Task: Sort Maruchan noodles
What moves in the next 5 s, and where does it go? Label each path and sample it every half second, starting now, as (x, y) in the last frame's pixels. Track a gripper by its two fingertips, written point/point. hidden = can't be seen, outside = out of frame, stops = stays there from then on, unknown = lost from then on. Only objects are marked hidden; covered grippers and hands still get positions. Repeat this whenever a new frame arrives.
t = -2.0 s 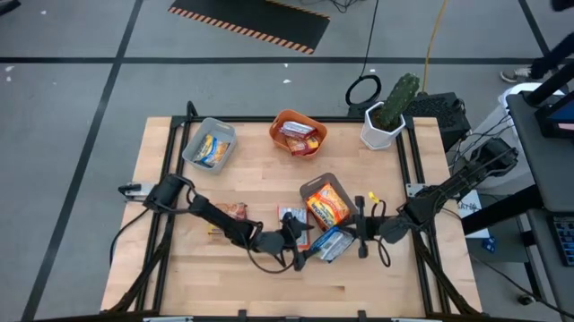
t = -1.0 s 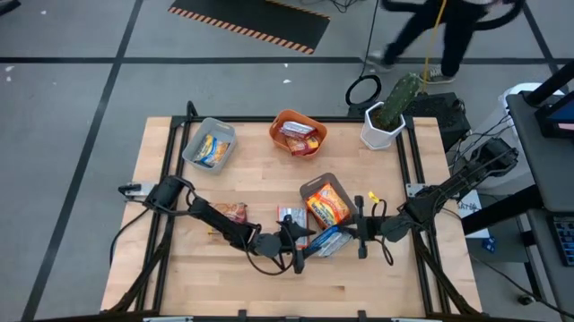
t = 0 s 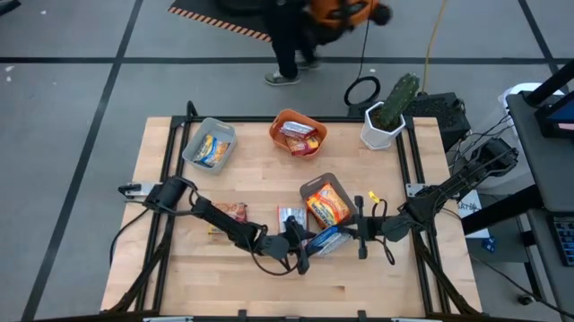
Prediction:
blue noodle packet: (329, 241) (329, 241) (320, 232) (283, 203) (248, 163) (224, 144) (214, 141) (213, 144) (212, 146) (211, 147) (207, 147)
robot's left gripper: (318, 236)/(322, 248) (320, 242)/(322, 248) (312, 230)/(314, 237) (277, 206)/(280, 213) (236, 168)/(241, 174) (216, 148)/(222, 152) (202, 146)/(208, 150) (200, 149)/(206, 153) (202, 153)/(216, 160) (227, 160)/(234, 166) (221, 155)/(225, 158)
robot's right gripper: (332, 227)/(332, 227) (332, 227)/(332, 227) (334, 226)/(334, 219) (352, 209)/(352, 201) (332, 227)/(331, 219) (317, 237)/(317, 229) stops

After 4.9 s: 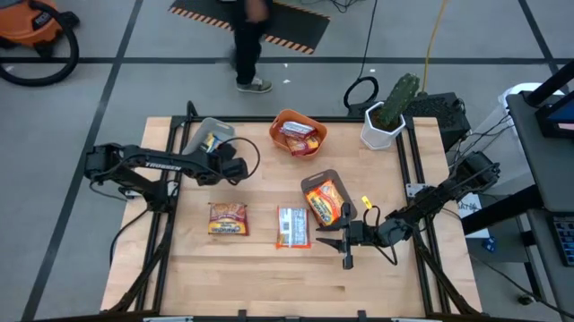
orange noodle packet: (292, 227) (292, 227) (292, 227) (292, 227) (292, 227) (292, 227) (292, 227) (293, 227) (295, 227) (295, 230) (300, 244)
robot's left gripper: (223, 154)/(227, 157) (216, 150)/(220, 153) (234, 161)/(238, 165) (238, 176)/(241, 180) (239, 185)/(241, 190) (239, 182)/(242, 187) (239, 183)/(241, 188) (239, 182)/(241, 187) (239, 184)/(241, 189) (241, 183)/(244, 188) (261, 197)/(262, 203)
robot's right gripper: (316, 238)/(316, 230) (316, 238)/(316, 230) (316, 232)/(316, 224) (294, 231)/(295, 223) (287, 217)/(288, 210) (282, 244)/(281, 237) (273, 253)/(271, 244) (284, 248)/(279, 236) (284, 243)/(281, 239) (279, 239)/(279, 239) (285, 250)/(285, 250)

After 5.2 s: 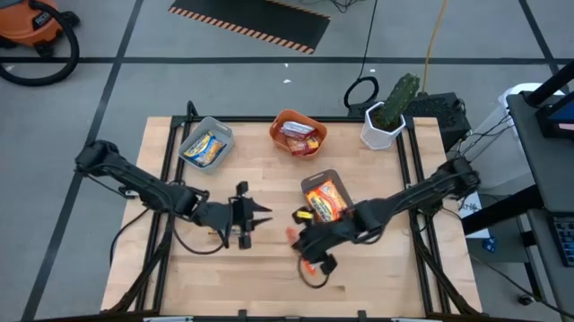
orange noodle packet: (302, 250) (317, 253) (314, 259) (310, 257) (311, 253) (309, 243) (301, 223) (293, 203) (297, 204) (303, 211) (302, 211)
robot's left gripper: (271, 210)/(272, 217) (287, 213)/(286, 234) (303, 229)/(298, 250) (309, 246)/(299, 265) (315, 245)/(308, 259) (313, 245)/(309, 254) (300, 223)/(299, 232) (286, 195)/(289, 205) (293, 201)/(295, 211) (301, 206)/(303, 216) (301, 207)/(302, 218)
robot's right gripper: (292, 247)/(292, 247) (311, 247)/(311, 247) (308, 255)/(308, 255) (301, 254)/(301, 254) (303, 253)/(303, 253) (299, 241)/(298, 240) (314, 217)/(314, 206) (314, 210)/(316, 194) (311, 213)/(312, 194) (303, 219)/(302, 204) (301, 214)/(301, 205)

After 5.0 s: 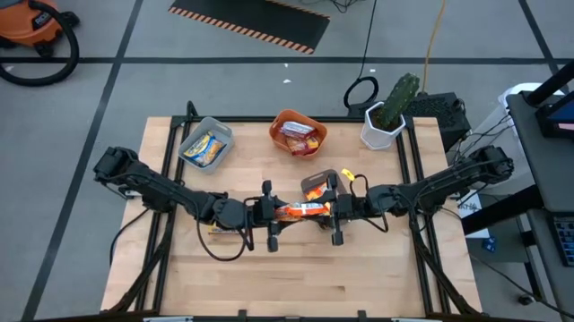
orange noodle packet: (302, 211) (305, 210) (316, 199) (322, 196) (326, 196) (329, 196) (329, 199) stops
robot's left gripper: (301, 207)/(302, 218) (297, 205)/(299, 221) (273, 198)/(278, 216) (267, 201)/(273, 219) (268, 201)/(273, 219) (268, 200)/(273, 218) (268, 200)/(273, 218) (269, 202)/(274, 220) (272, 199)/(277, 217) (270, 201)/(275, 219) (235, 196)/(245, 210)
robot's right gripper: (301, 214)/(301, 205) (304, 212)/(304, 204) (318, 197)/(318, 189) (327, 195)/(325, 190) (331, 196)/(330, 191) (329, 189)/(328, 180) (325, 179)/(325, 169) (324, 191)/(324, 190) (329, 190)/(329, 189) (326, 179)/(326, 179) (322, 173)/(322, 173)

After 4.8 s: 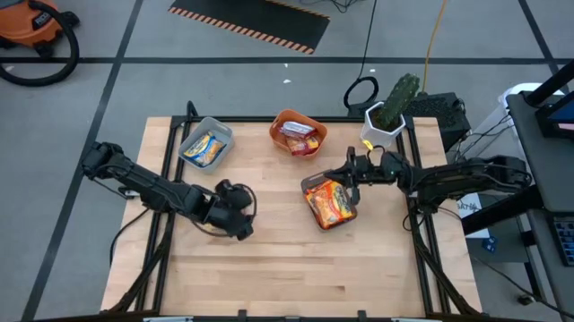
dark red noodle packet: (228, 219) (228, 219) (228, 228) (229, 231) (229, 231) (232, 231) (243, 226) (257, 223) (274, 210) (276, 208) (278, 206)
robot's left gripper: (250, 199)/(257, 215) (219, 206)/(230, 218) (207, 224)/(218, 236) (205, 237)/(215, 249) (209, 242)/(217, 256) (217, 233)/(221, 244) (227, 226)/(228, 229) (251, 212)/(252, 214) (268, 198)/(268, 200) (269, 198)/(269, 200) (270, 193)/(271, 194)
robot's right gripper: (324, 174)/(324, 174) (320, 173)/(320, 173) (324, 174)/(323, 174) (327, 175)/(327, 174) (327, 177)/(327, 177) (327, 175)/(327, 175) (328, 177)/(328, 177) (318, 181)/(318, 181) (295, 196)/(295, 192) (300, 218)/(299, 204) (288, 218)/(287, 201)

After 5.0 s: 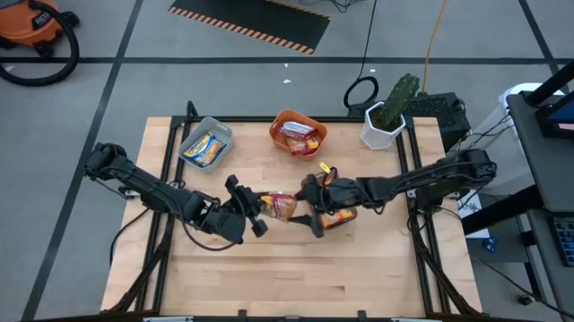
dark red noodle packet: (278, 206) (278, 206) (278, 210) (279, 184) (289, 134) (289, 103) (291, 99) (294, 106) (296, 114) (299, 121) (298, 123)
robot's left gripper: (270, 193)/(271, 194) (270, 196)/(271, 197) (269, 206)/(271, 208) (251, 196)/(256, 208) (227, 170)/(235, 178) (235, 168)/(241, 177) (247, 172)/(251, 182) (258, 170)/(261, 181) (260, 166)/(263, 177) (261, 168)/(264, 179) (262, 172)/(265, 183)
robot's right gripper: (288, 218)/(287, 201) (280, 212)/(280, 199) (281, 211)/(280, 203) (281, 192)/(281, 185) (290, 133)/(293, 127) (289, 108)/(292, 100) (293, 105)/(296, 99) (295, 108)/(298, 102) (302, 115)/(304, 109) (304, 122)/(306, 114) (296, 119)/(300, 110)

